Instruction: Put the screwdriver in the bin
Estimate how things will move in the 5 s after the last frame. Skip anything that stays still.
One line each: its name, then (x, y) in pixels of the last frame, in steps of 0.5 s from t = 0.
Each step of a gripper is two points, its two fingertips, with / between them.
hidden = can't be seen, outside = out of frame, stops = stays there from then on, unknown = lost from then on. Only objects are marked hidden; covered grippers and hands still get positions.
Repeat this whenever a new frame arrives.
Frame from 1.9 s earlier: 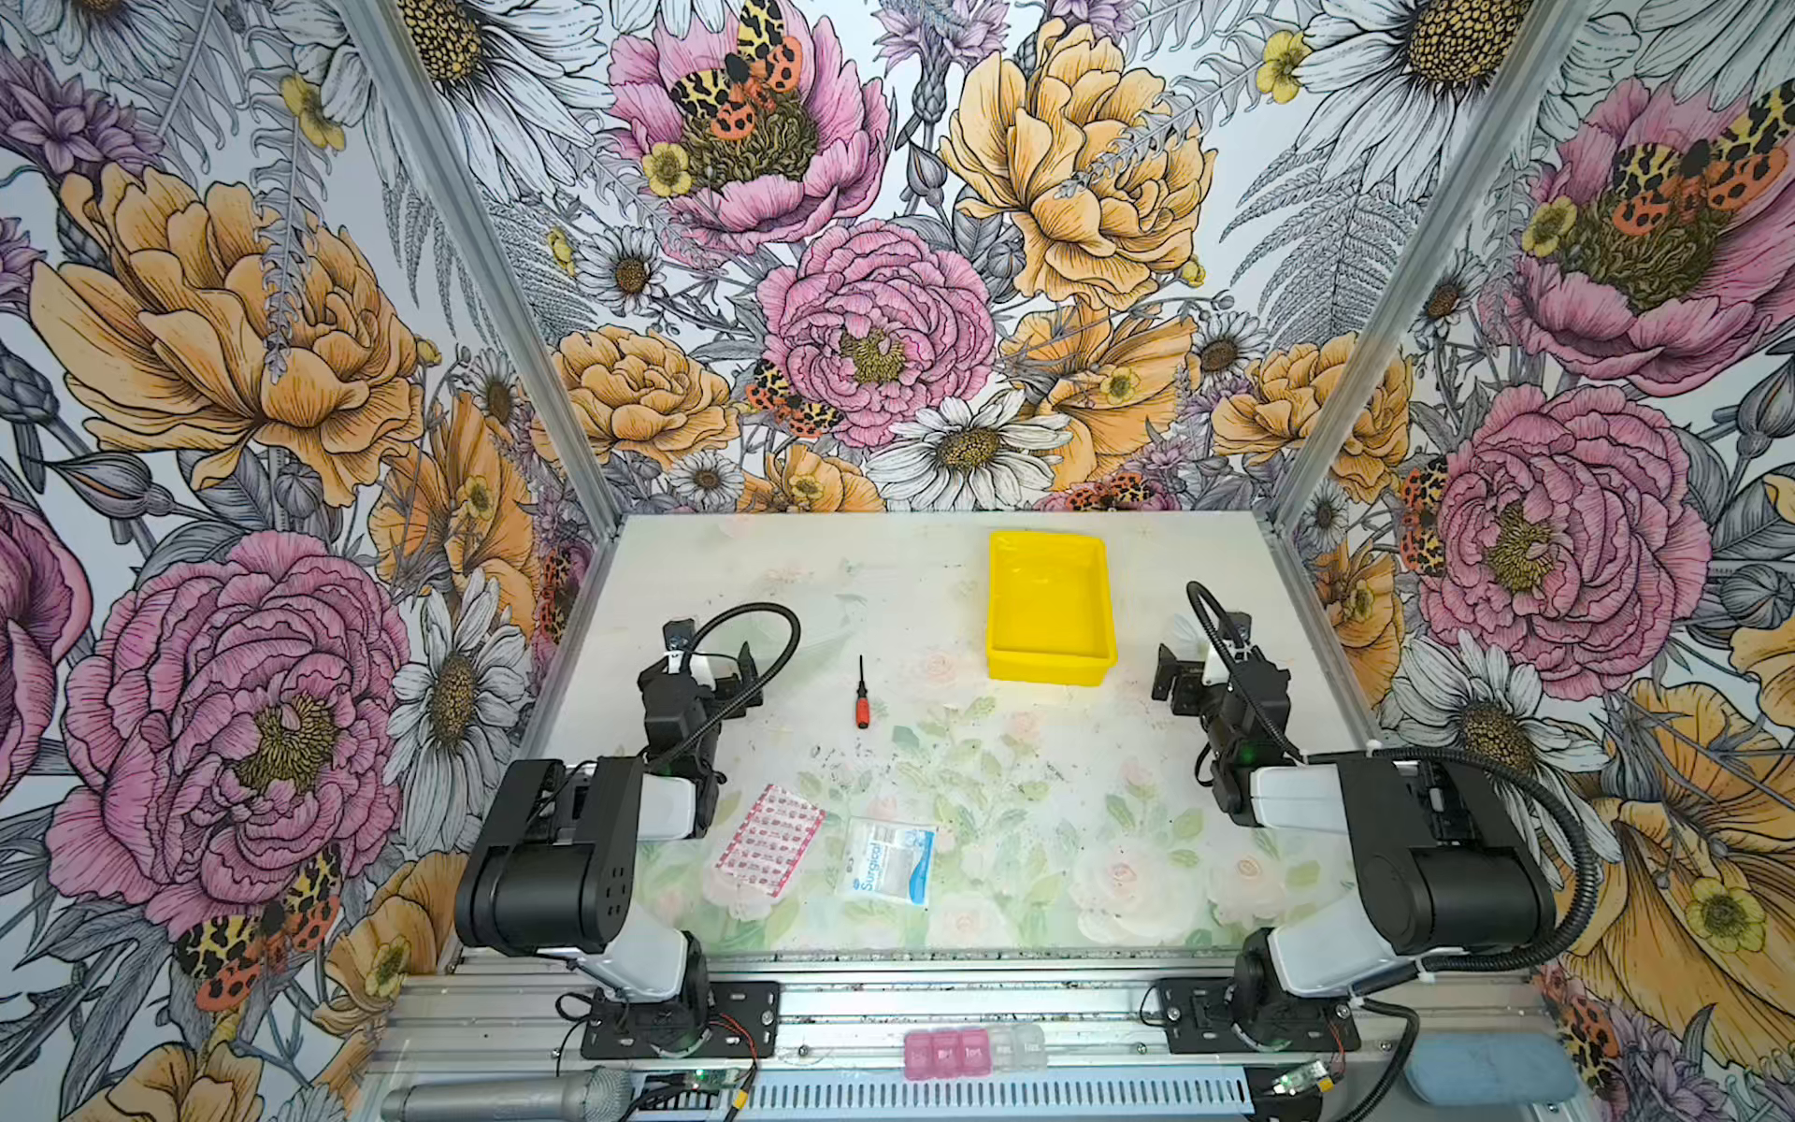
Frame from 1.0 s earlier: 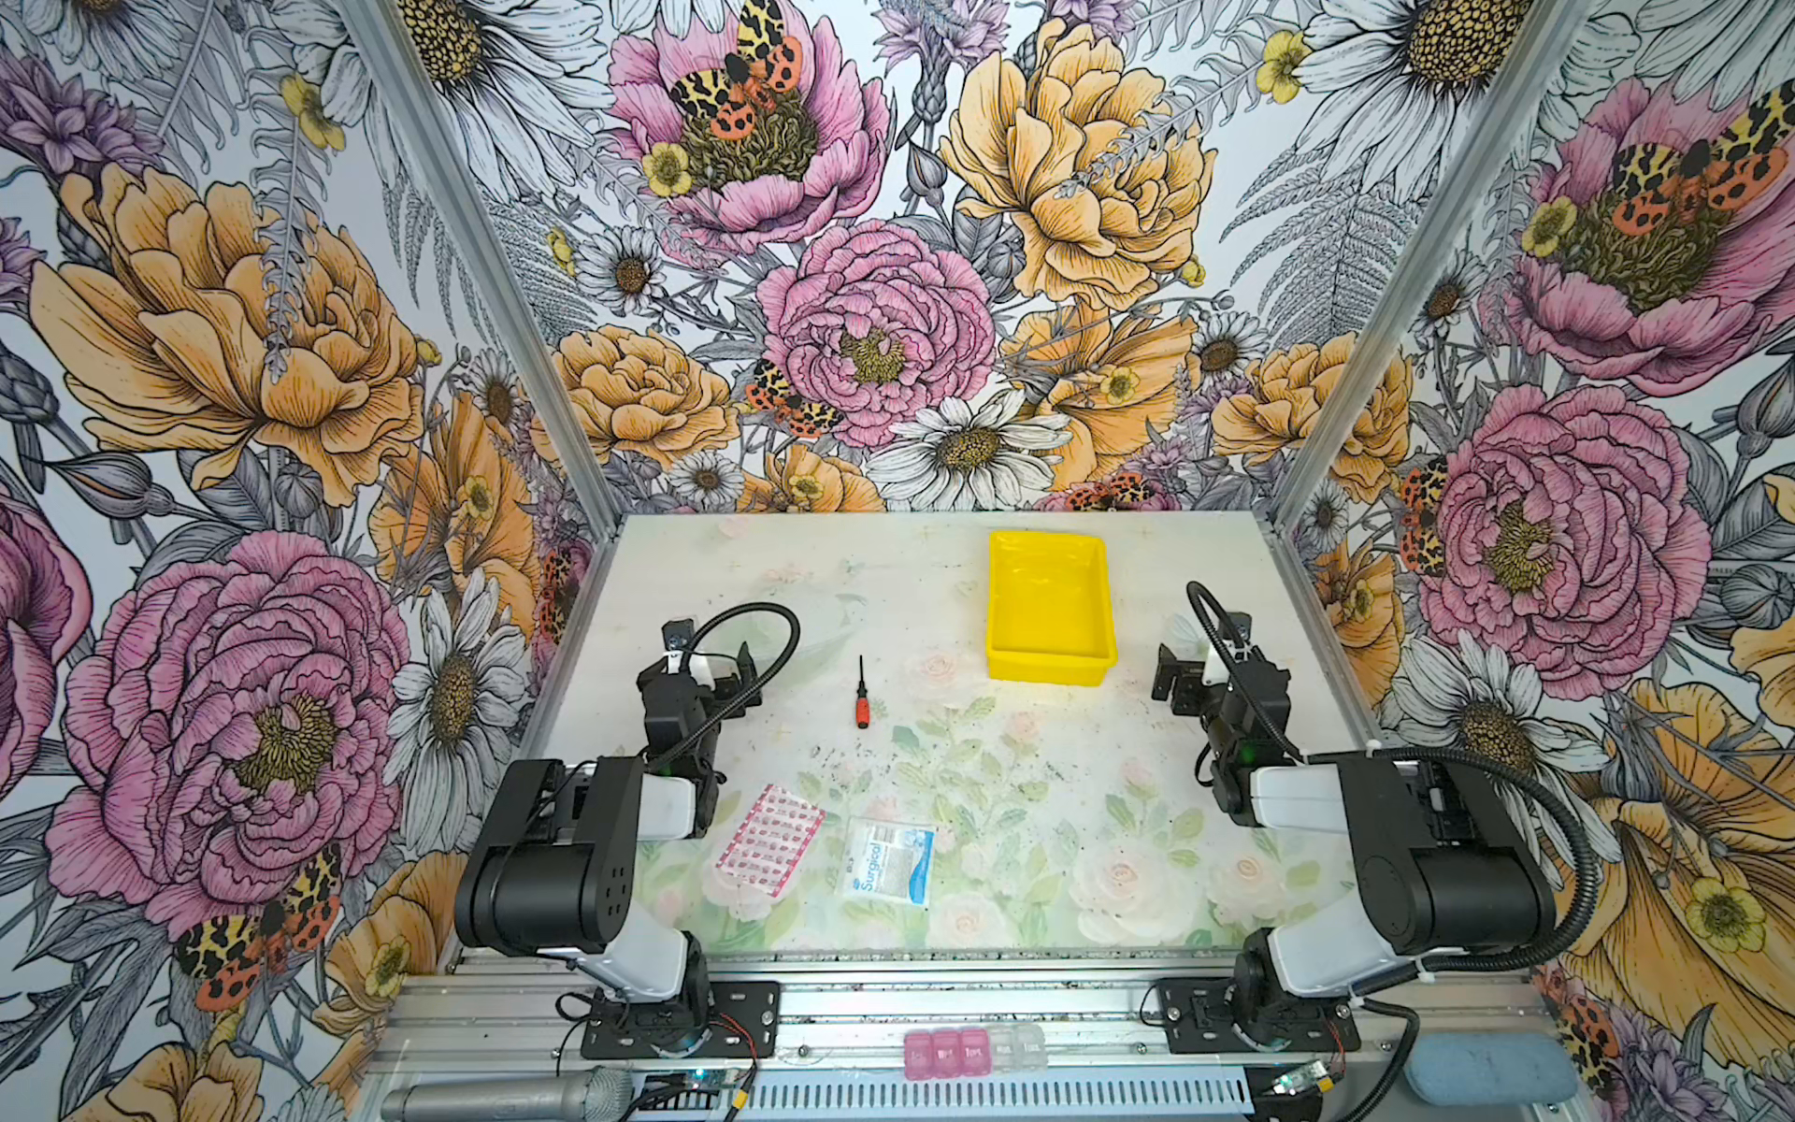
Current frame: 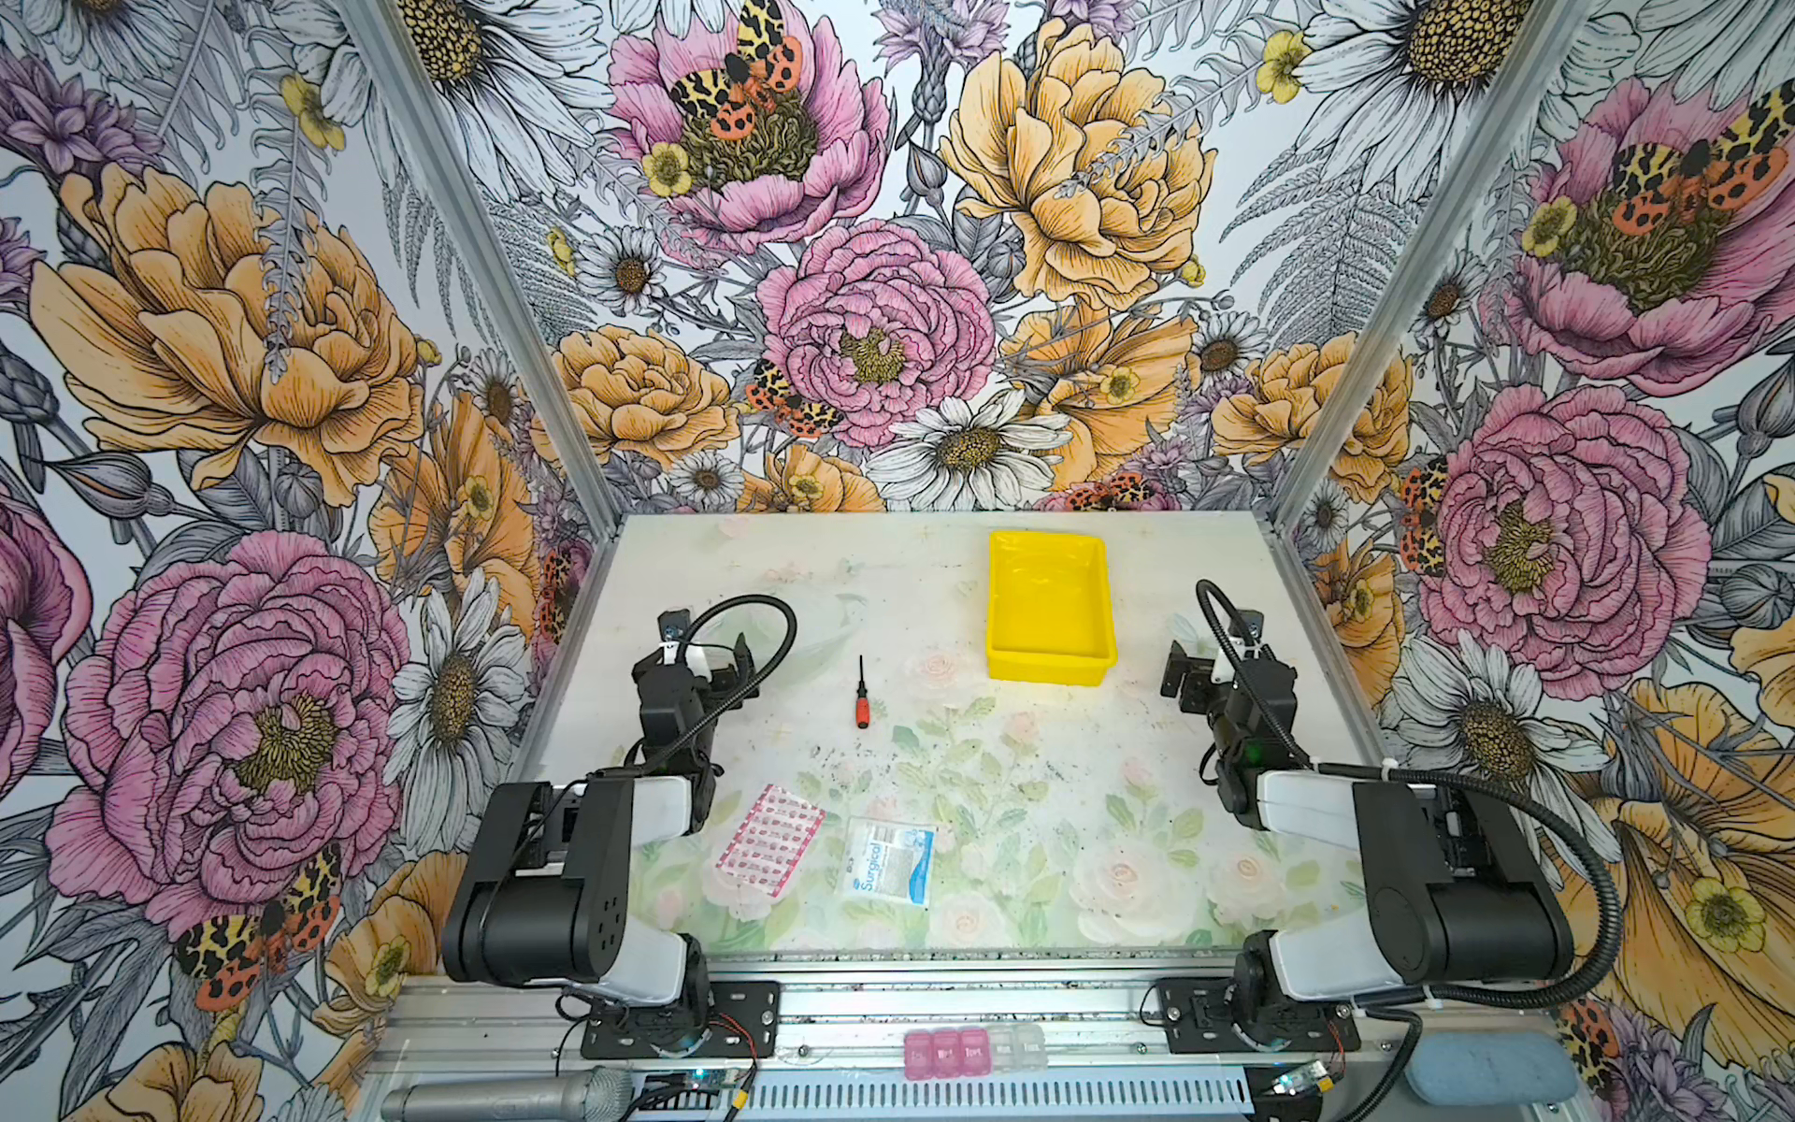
left gripper: (757, 684)/(743, 640) (752, 682)/(738, 637) (764, 690)/(750, 649) (774, 704)/(760, 667) (779, 713)/(765, 677) (780, 721)/(766, 684) (780, 727)/(766, 690) (780, 729)/(766, 693) (780, 729)/(766, 693) (783, 726)/(771, 689) (804, 713)/(793, 672)
right gripper: (1181, 704)/(1167, 659) (1186, 698)/(1172, 656) (1172, 698)/(1155, 658) (1064, 697)/(1047, 659) (934, 686)/(915, 661) (876, 695)/(849, 684) (871, 709)/(840, 707) (873, 715)/(848, 717) (868, 715)/(854, 718) (879, 702)/(867, 703) (929, 674)/(917, 674)

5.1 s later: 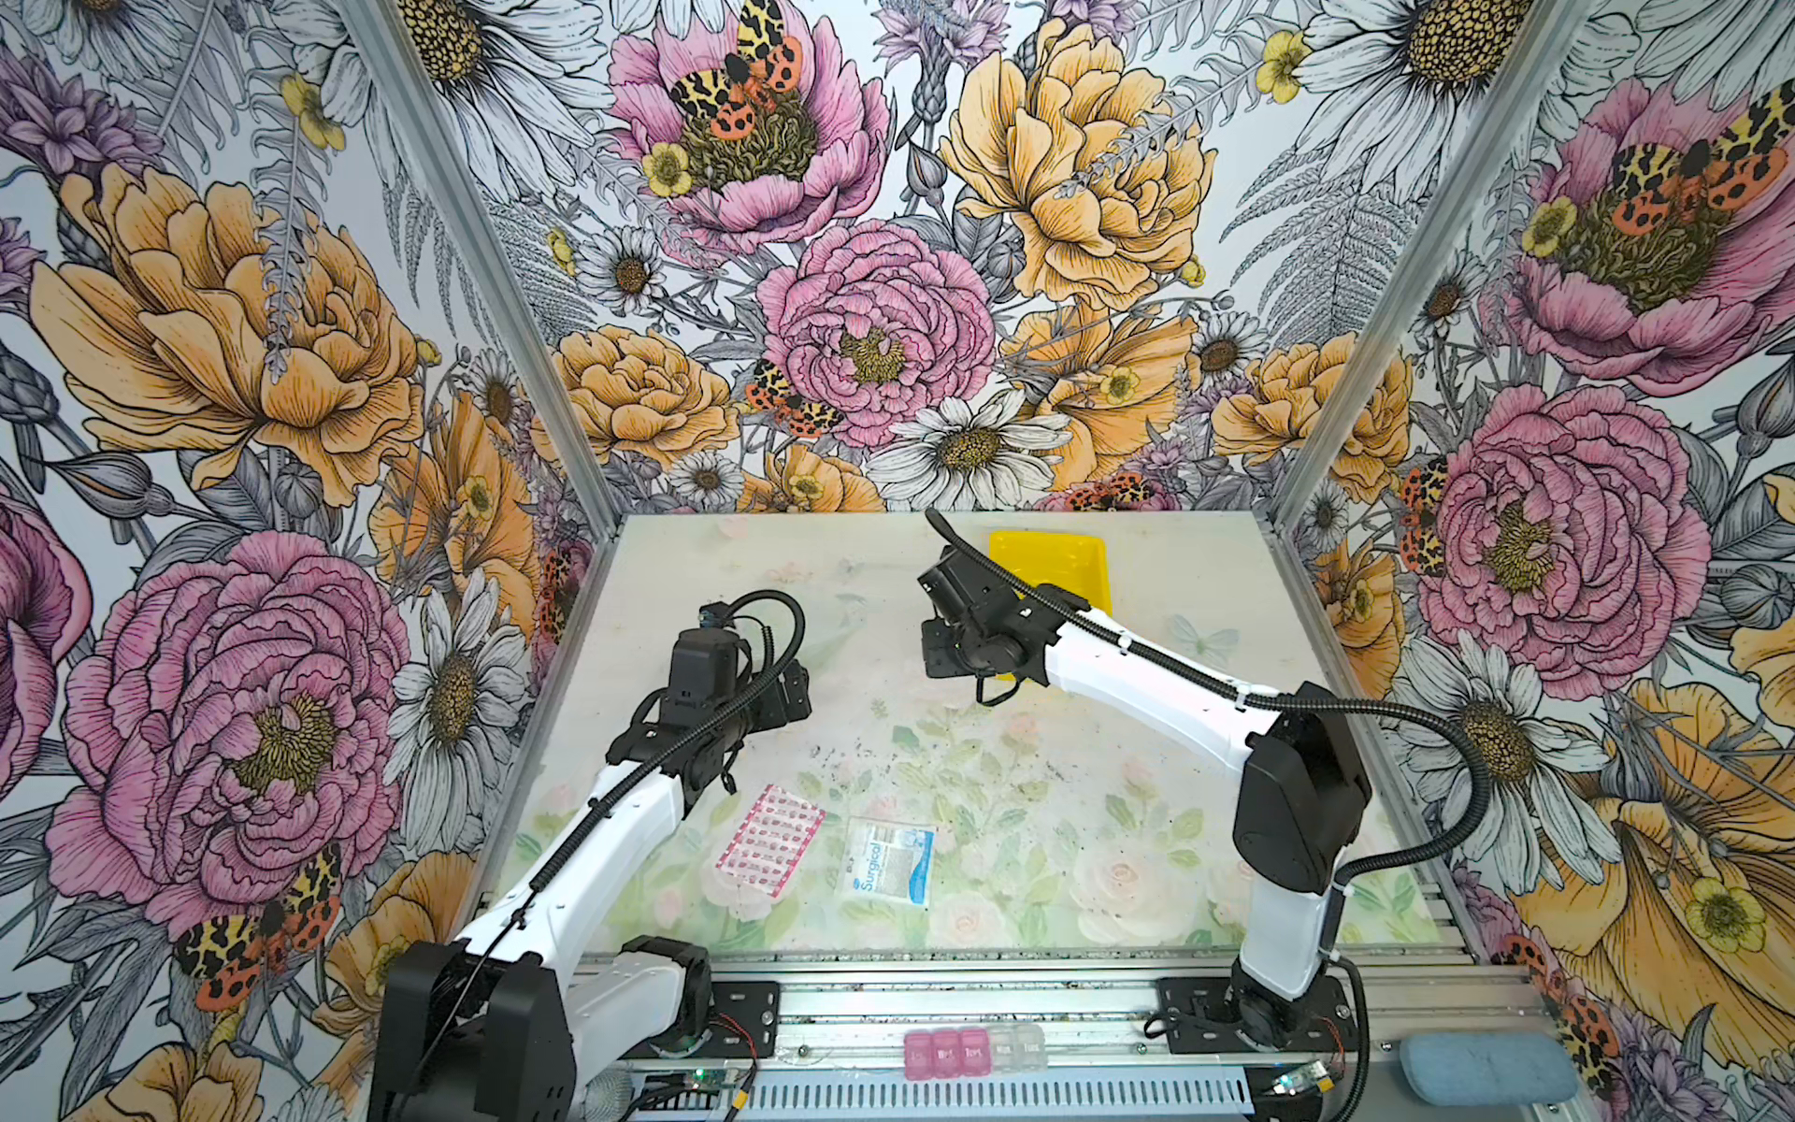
left gripper: (811, 710)/(799, 668) (847, 684)/(841, 642) (875, 659)/(869, 617) (896, 638)/(891, 594) (906, 632)/(898, 587) (901, 635)/(895, 593) (875, 642)/(869, 598) (814, 673)/(806, 630) (773, 719)/(762, 679) (768, 726)/(754, 681) (765, 703)/(751, 656)
right gripper: (942, 668)/(931, 668) (1024, 631)/(1013, 628) (1040, 615)/(1029, 612) (1043, 625)/(1032, 624) (1048, 633)/(1030, 633) (1055, 626)/(1025, 625) (1060, 598)/(1029, 592) (1109, 649)/(1085, 625) (1178, 724)/(1162, 690) (1192, 742)/(1176, 704) (1189, 725)/(1173, 684)

